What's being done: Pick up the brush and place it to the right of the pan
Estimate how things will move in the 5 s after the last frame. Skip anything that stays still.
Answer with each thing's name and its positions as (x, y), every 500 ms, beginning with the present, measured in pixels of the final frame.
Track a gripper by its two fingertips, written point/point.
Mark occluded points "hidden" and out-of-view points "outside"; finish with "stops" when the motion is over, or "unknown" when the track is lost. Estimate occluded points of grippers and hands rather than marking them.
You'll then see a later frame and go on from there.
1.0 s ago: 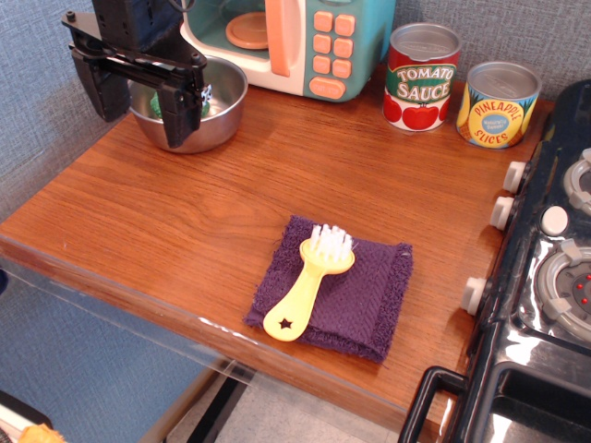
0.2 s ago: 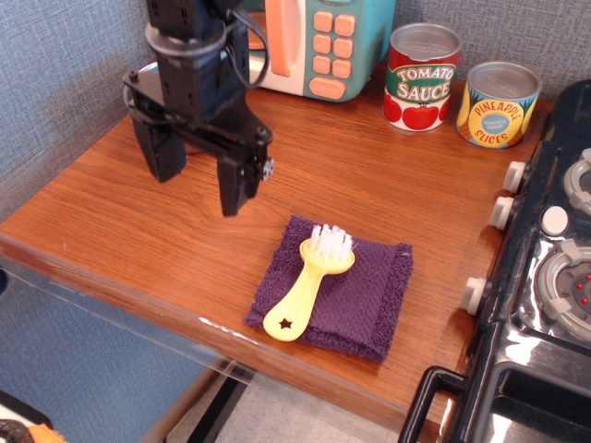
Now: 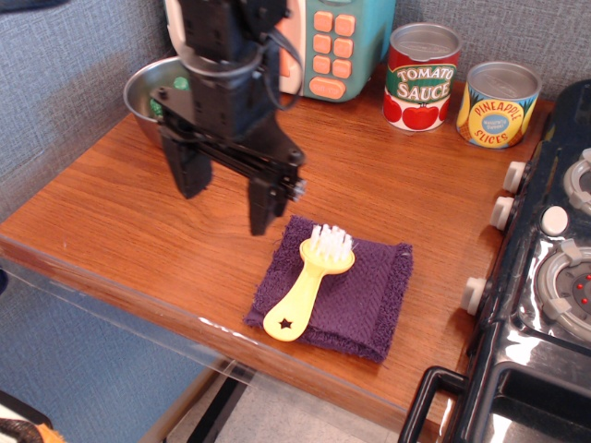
yellow brush with white bristles: (310, 280) (310, 280) (310, 280) (310, 280) (310, 280) (308, 270) (317, 246) (332, 130) (332, 123) (326, 135) (325, 139)
purple folded cloth: (332, 288) (332, 288) (332, 288) (332, 288) (332, 288) (326, 283) stops
black robot gripper: (192, 194)/(260, 232) (231, 224)/(298, 265) (263, 244)/(329, 286) (262, 261)/(329, 297) (275, 279)/(344, 312) (280, 275)/(328, 300) (289, 264)/(325, 281) (311, 150)/(344, 163) (313, 140)/(343, 151) (305, 145)/(337, 157) (292, 133)/(344, 153)

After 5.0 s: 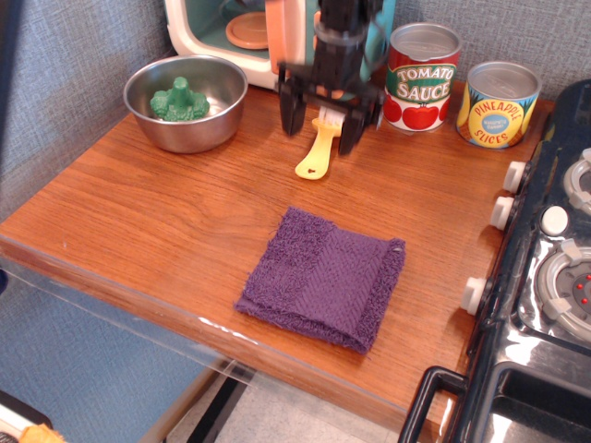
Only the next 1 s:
black robot gripper: (292, 133)/(344, 153) (275, 105)/(336, 126) (249, 130)/(309, 153)

